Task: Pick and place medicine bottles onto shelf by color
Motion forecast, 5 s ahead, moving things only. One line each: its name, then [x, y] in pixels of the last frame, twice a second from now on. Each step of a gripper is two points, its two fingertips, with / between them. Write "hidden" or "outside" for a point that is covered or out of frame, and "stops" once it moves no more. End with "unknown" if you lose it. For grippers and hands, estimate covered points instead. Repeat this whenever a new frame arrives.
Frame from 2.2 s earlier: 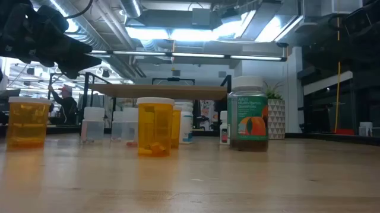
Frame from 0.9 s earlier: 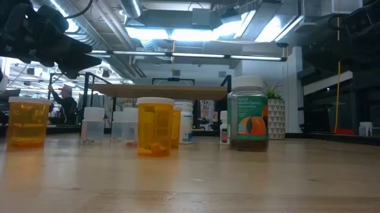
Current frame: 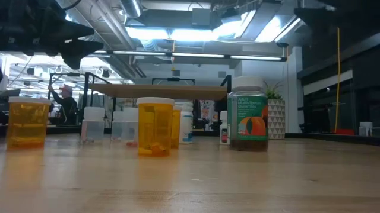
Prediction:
green-label multivitamin gummy bottle: [248, 114] [248, 114] [248, 114] [248, 114] [248, 114] [248, 114] [248, 114] [248, 114] [234, 99] [219, 84] [205, 69]
robot's right gripper: [309, 0]/[293, 17] [267, 22]/[255, 37] [225, 29]/[219, 41] [244, 54]/[237, 64] [243, 64]/[237, 74] [243, 65]/[235, 79] [241, 83]/[234, 92] [242, 96]/[238, 101] [240, 66]/[238, 74] [201, 19]/[207, 20] [205, 59]/[210, 61]

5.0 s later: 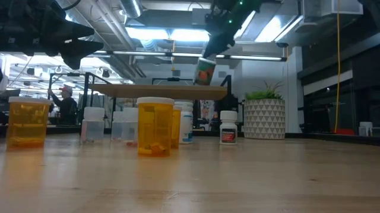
robot's right gripper: [205, 59]/[210, 61] [210, 64]/[216, 66] [209, 45]/[216, 49] [216, 14]/[217, 33] [244, 49]/[246, 59] [281, 78]/[279, 82] [239, 80]/[243, 95] [242, 88]/[246, 100] [232, 94]/[239, 99] [220, 112]/[227, 111] [217, 127]/[225, 125]

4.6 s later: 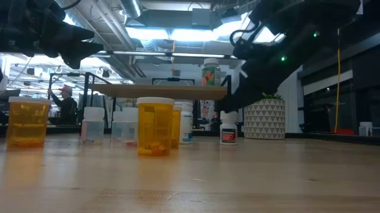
small white bottle with red label: [229, 128] [229, 128] [216, 113] [203, 78] [203, 71] [204, 76] [204, 76] [203, 76] hidden hidden hidden
large white bottle with blue label: [182, 122] [182, 122] [182, 122] [182, 122] [182, 122] [182, 122] [182, 122] [182, 122] [182, 122] [182, 122] [176, 110]
robot's right gripper: [220, 118]/[228, 116] [217, 126]/[225, 126] [211, 116]/[216, 117] [194, 57]/[201, 57] [200, 69]/[206, 72] [194, 62]/[207, 67] [170, 8]/[176, 26] [151, 65]/[160, 75] [170, 99]/[180, 102] [173, 105]/[183, 106] [176, 113]/[186, 114]

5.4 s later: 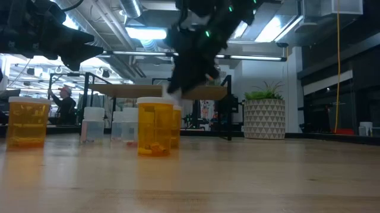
large white bottle with blue label: [171, 99] [136, 111] [65, 125] [54, 126] stops
robot's left gripper: [101, 49]/[92, 38] [101, 49]/[92, 38] [101, 49]/[92, 38] [94, 56]/[90, 45] [86, 64]/[89, 56] [93, 49]/[96, 40] [95, 49]/[100, 41] [93, 69]/[98, 65] [64, 92]/[72, 91] [58, 108]/[64, 114] [58, 121]/[59, 127]
robot's right gripper: [166, 92]/[174, 95] [165, 45]/[169, 47] [160, 42]/[162, 44] [196, 28]/[199, 30] [257, 8]/[260, 9] [258, 66]/[259, 68] [258, 32]/[257, 33] [276, 28]/[275, 30] [268, 41]/[267, 43] [268, 47]/[267, 49] [268, 50]/[267, 52]

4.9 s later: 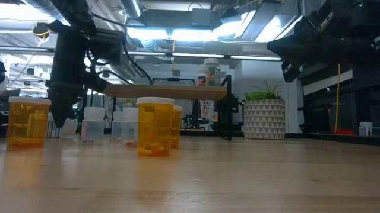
large white bottle with blue label: [53, 126] [52, 126] [69, 111] [112, 75] [144, 57] [160, 67] [168, 73] [167, 74] stops
robot's left gripper: [59, 120]/[60, 126] [59, 124]/[60, 128] [66, 117]/[69, 119] [125, 58]/[130, 56] [148, 52]/[154, 52] [158, 69]/[163, 68] [166, 73]/[171, 72] [166, 73]/[172, 72] [162, 77]/[170, 75] [164, 70]/[173, 67] [171, 42]/[180, 38]

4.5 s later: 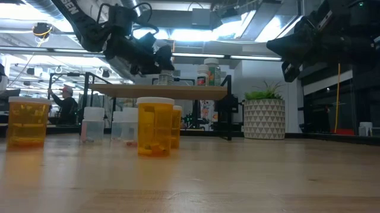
robot's left gripper: [164, 70]/[173, 67] [171, 42]/[180, 38] [144, 27]/[147, 14] [92, 31]/[80, 12] [35, 34]/outside [57, 54]/[28, 32] [41, 69]/outside [43, 90]/[3, 84] [44, 105]/[9, 105] [51, 116]/[20, 123] [48, 123]/[22, 131]
robot's right gripper: [267, 49]/[266, 51] [267, 48]/[266, 50] [267, 49]/[266, 50] [266, 53]/[265, 55] [264, 55]/[263, 56] [264, 55]/[263, 56] [264, 57]/[263, 58] [264, 60]/[263, 62] [264, 60]/[263, 62] [264, 63]/[263, 64] [264, 66]/[264, 67]

